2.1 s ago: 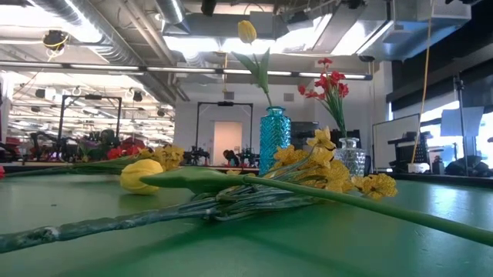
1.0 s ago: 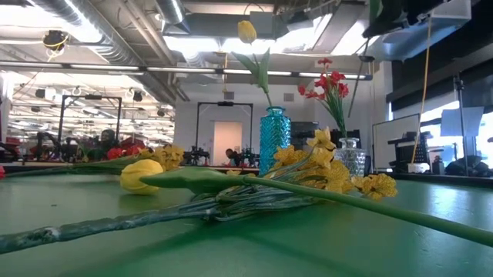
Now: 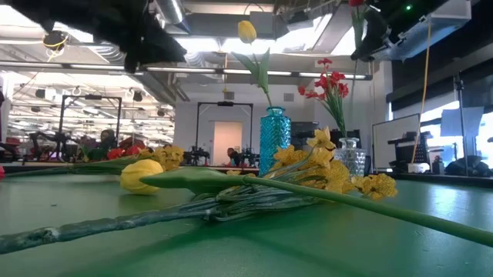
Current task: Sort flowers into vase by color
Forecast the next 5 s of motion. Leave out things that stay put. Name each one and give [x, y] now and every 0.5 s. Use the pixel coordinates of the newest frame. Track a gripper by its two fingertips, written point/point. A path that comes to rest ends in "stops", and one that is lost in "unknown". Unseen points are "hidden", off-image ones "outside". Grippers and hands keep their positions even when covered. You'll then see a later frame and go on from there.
red tulip: [357, 48] [344, 75] [348, 91] [354, 94] stops
yellow flower bunch: [123, 162] [123, 162] [123, 162] [123, 162] [123, 162] [123, 162] [123, 164] [133, 158] [155, 125] [204, 20] hidden
robot's left gripper: [183, 58]/[186, 52] [182, 65]/[184, 59] [182, 65]/[184, 59] [182, 64]/[184, 58] [165, 98]/[168, 92] [118, 140]/[123, 136] [89, 165]/[93, 164] [83, 180]/[86, 180] [135, 135]/[135, 135] [184, 14]/[184, 14] outside
robot's right gripper: [353, 53]/[353, 53] [340, 81]/[340, 81] [354, 83]/[360, 81] [371, 84]/[379, 82] [391, 78]/[395, 89] [397, 40]/[392, 63] [396, 26]/[388, 52] [396, 26]/[388, 52] outside/[382, 21] outside/[385, 16] outside/[381, 7]

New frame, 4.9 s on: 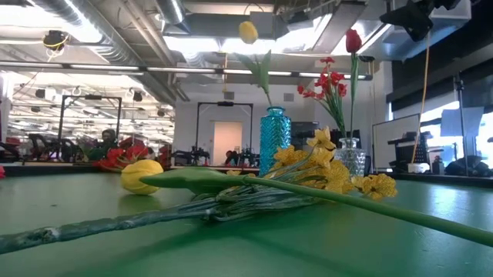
yellow flower bunch: hidden hidden [269, 18] [273, 33] [278, 43] [283, 53] [287, 62] stops
yellow tulip: [258, 187] [258, 187] [258, 187] [258, 187] [258, 187] [258, 187] [258, 187] [258, 187] [258, 187] [258, 187] [266, 176]
robot's left gripper: outside outside [272, 25]/[273, 24] [272, 32]/[273, 32] [277, 52]/[278, 51] [275, 70]/[281, 66] [241, 65]/[250, 58] [191, 67]/[191, 48] [176, 88]/[174, 66] [187, 171]/[177, 168] [192, 186]/[187, 193]
robot's right gripper: outside/[384, 12] outside/[366, 4] outside/[361, 17] outside/[359, 22] outside/[359, 23] outside/[359, 23] outside/[360, 27] [400, 10]/[378, 48] outside/[412, 51] outside/[405, 47] outside/[398, 36]

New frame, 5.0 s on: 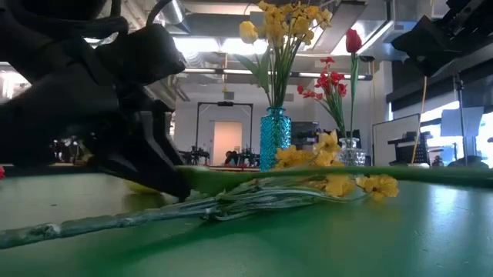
yellow tulip: [266, 176] [285, 75] [283, 85] [280, 89] [277, 86] hidden hidden hidden hidden [438, 2] [434, 3]
robot's left gripper: [192, 186]/[187, 193] [251, 93]/[251, 93] [236, 113]/[236, 113] [233, 110]/[233, 110] [232, 108]/[232, 108] [230, 106]/[230, 107] outside outside outside outside outside
robot's right gripper: outside/[398, 36] outside/[396, 25] outside/[357, 0] [320, 44]/[306, 51] [318, 76]/[313, 77] [330, 86]/[329, 86] [334, 71]/[334, 71] outside outside outside outside

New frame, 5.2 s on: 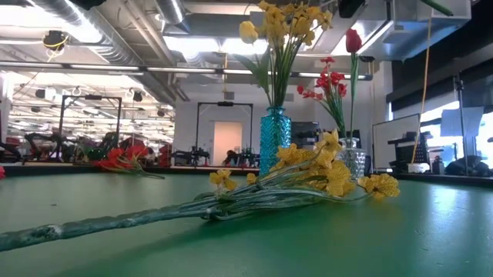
yellow flower bunch: [287, 62] [287, 62] [287, 62] [287, 62] [287, 62] [287, 62] [288, 62] [303, 62] [303, 62] [302, 62] [300, 62]
yellow tulip: [433, 3] [406, 4] hidden [211, 23] [183, 6] [213, 4] [235, 19] [239, 15] hidden hidden hidden
blue glass vase: [275, 145] [275, 145] [275, 145] [275, 145] [275, 145] [275, 145] [276, 145] [291, 145] stops
yellow tulip: [263, 81] [263, 81] [263, 81] [263, 81] [263, 81] [263, 81] [263, 80] [273, 75] stops
robot's left gripper: outside outside outside outside [178, 39]/[178, 39] outside outside [236, 7]/[236, 7] outside outside outside

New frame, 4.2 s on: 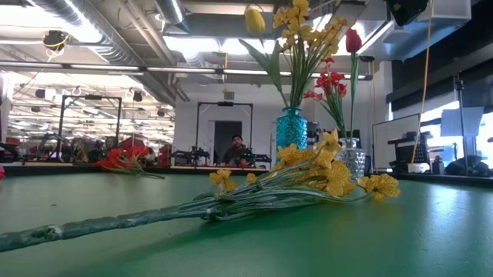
yellow flower bunch: [303, 62] [301, 62] [299, 62] [297, 62] [297, 62] [297, 62] [294, 61] [291, 60] [288, 59] stops
yellow tulip: hidden hidden hidden [256, 17] [257, 14] [256, 12] [258, 18] [269, 34] [271, 51] [270, 62] [269, 64]
blue glass vase: [291, 145] [290, 145] [288, 145] [287, 145] [286, 145] [286, 145] [286, 145] [287, 145] [282, 145] stops
yellow tulip: [273, 75] [272, 76] [271, 77] [270, 78] [270, 78] [270, 78] [270, 77] [270, 76] [265, 73] [261, 71] [260, 71]
robot's left gripper: outside outside outside [252, 7]/[253, 7] outside outside outside [266, 25]/[266, 25] [275, 52]/[276, 51] [258, 60]/[268, 58] [235, 32]/[245, 27]
robot's right gripper: outside outside outside outside outside outside outside outside/[364, 10] stops

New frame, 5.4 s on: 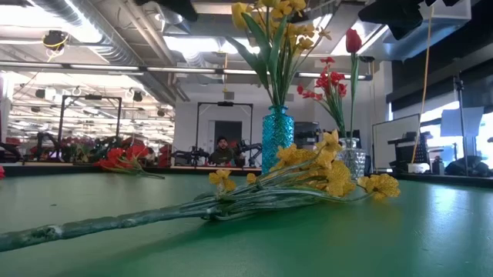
yellow flower bunch: [246, 196] [247, 196] [250, 195] [251, 195] [257, 190] [259, 108] hidden hidden hidden hidden hidden
robot's left gripper: [195, 22]/outside [206, 103]/[223, 66] [186, 189]/[211, 181] [196, 186]/[223, 173] [204, 211]/[225, 210] [191, 142]/[191, 142] outside outside outside outside outside
robot's right gripper: outside/[364, 8] outside/[363, 8] outside/[363, 9] outside/[363, 9] outside/[363, 8] outside/[364, 9] outside outside outside outside/[366, 16] [339, 76]/[339, 86]

